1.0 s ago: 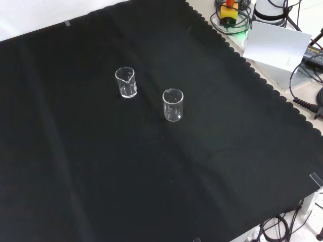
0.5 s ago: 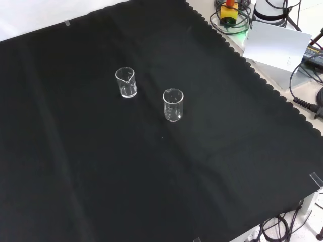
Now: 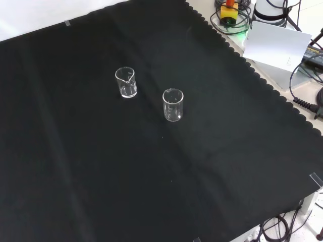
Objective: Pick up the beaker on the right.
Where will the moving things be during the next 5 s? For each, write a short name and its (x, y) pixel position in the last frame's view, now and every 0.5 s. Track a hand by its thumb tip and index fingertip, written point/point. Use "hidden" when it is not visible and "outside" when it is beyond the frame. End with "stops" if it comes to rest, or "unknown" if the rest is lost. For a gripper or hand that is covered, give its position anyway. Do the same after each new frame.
five-fingered robot hand: outside outside outside (148, 27)/(112, 19) (146, 40)/(109, 33) (143, 49)/(104, 45) (140, 60)/(103, 58) (138, 66)/(101, 68) (138, 73)/(104, 77) (140, 77)/(105, 82) (139, 79)/(108, 84)

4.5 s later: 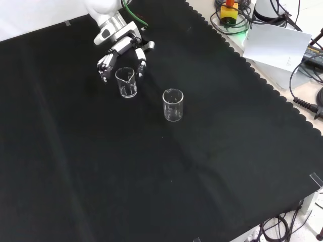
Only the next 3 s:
small glass beaker with spout: (127, 83) (127, 83) (127, 83) (127, 83) (126, 82) (127, 73) (129, 63)
five-fingered robot hand: (140, 77)/(105, 82) (139, 79)/(108, 84) (139, 81)/(110, 87) (138, 84)/(112, 90) (138, 85)/(114, 91) (140, 77)/(115, 80) (143, 69)/(116, 69)

